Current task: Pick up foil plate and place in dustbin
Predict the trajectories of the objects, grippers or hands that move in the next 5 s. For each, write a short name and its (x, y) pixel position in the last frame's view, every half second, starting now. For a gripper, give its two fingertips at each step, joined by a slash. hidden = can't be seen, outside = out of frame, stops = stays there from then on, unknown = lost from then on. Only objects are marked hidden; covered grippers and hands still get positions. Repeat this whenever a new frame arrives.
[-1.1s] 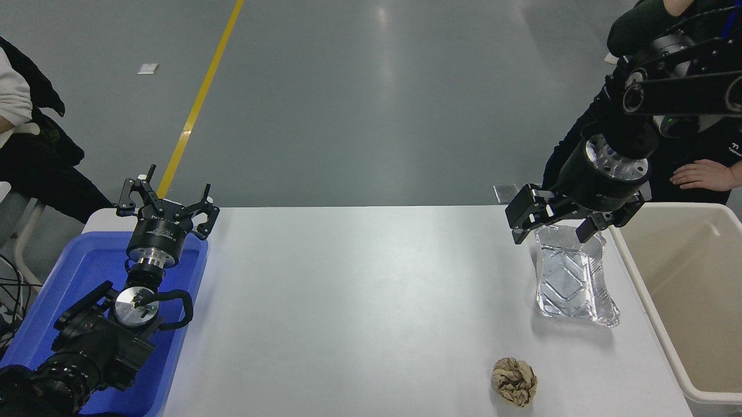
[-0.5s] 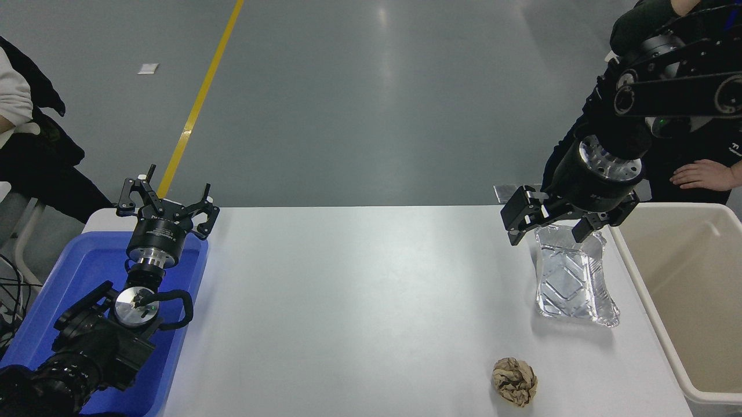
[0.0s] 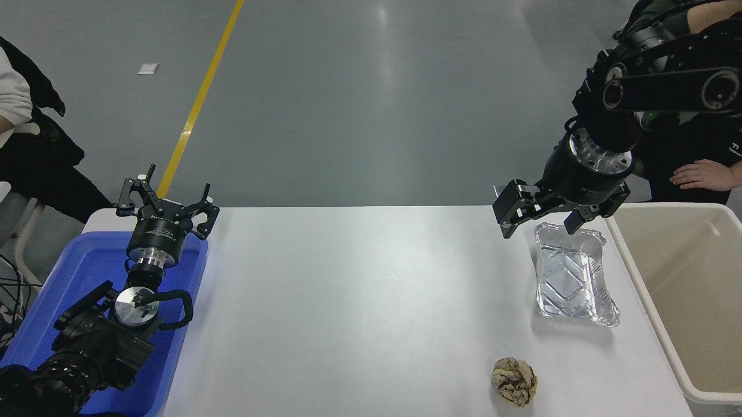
aluminium foil plate: (573, 275) (573, 275) (573, 275) (573, 275) (573, 275) (573, 275) (573, 275) (573, 275) (571, 275) (565, 275) (574, 257)
robot's right gripper: (510, 231)/(569, 229) (511, 216)/(569, 215) (552, 190)/(609, 198) (613, 193)/(670, 209) (617, 217)/(674, 222) (578, 254)/(626, 245) (583, 271)/(629, 263) (590, 277)/(629, 270) (582, 290)/(599, 287) (590, 296)/(590, 296) (607, 273)/(607, 273)

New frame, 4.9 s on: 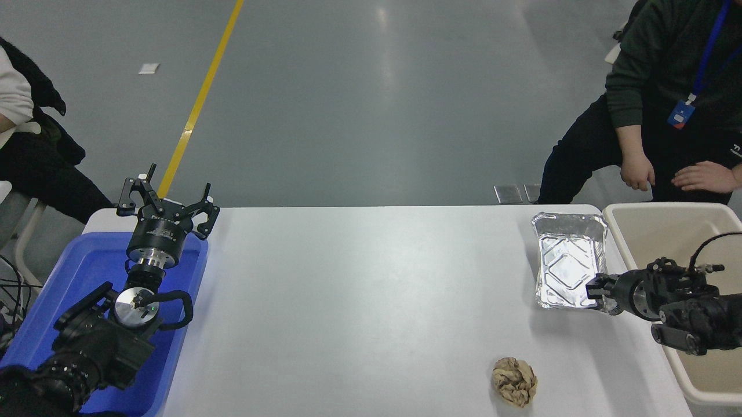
aluminium foil plate: (572, 262) (586, 232) (569, 177) (565, 128) (587, 110) (680, 132) (733, 185) (735, 237) (702, 281) (669, 315) hidden
robot's right gripper: (602, 278)/(602, 278) (617, 244)/(617, 244) (607, 193)/(607, 193) (604, 133)/(604, 133) (615, 123)/(615, 123) (713, 148)/(713, 148) outside outside (734, 304)/(735, 305) (728, 283)/outside outside

